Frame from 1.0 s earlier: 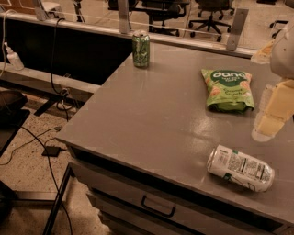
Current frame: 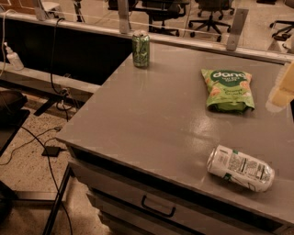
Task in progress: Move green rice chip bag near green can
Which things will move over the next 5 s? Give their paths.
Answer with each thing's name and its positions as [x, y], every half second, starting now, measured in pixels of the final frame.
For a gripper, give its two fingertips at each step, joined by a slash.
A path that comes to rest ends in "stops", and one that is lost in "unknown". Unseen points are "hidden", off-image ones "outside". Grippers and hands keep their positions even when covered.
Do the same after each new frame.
green rice chip bag: [229, 90] [229, 90] [229, 90] [228, 90] [228, 89] [227, 88] [224, 84] [224, 84] [225, 83] [223, 79] [217, 68]
robot gripper with yellow fingers: [272, 109]/[271, 48] [268, 94]/[281, 54] [254, 89]/[269, 69] [243, 96]/[258, 72] [233, 102]/[248, 76] [227, 106]/[239, 81] [228, 103]/[233, 91] [229, 102]/[232, 93] [230, 101]/[232, 95] [227, 96]/[229, 90] [219, 81]/[220, 76]

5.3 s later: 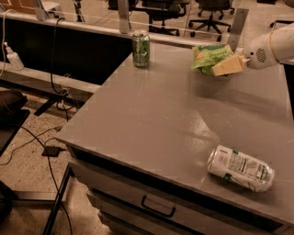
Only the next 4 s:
green rice chip bag: [213, 60] [199, 64] [183, 68] [170, 71] [161, 72] [159, 72] [157, 72] [154, 73] [154, 73]
green soda can: [141, 49] [141, 49] [141, 49] [137, 49] [130, 49] [129, 49] [124, 49] [121, 49] [121, 49]
robot gripper with yellow fingers: [213, 72]/[215, 67] [200, 74]/[202, 69] [185, 80]/[187, 75] [172, 84]/[174, 79] [163, 86]/[165, 80] [162, 86]/[164, 80] [159, 90]/[164, 75] [159, 94]/[171, 66] [167, 89]/[185, 55]

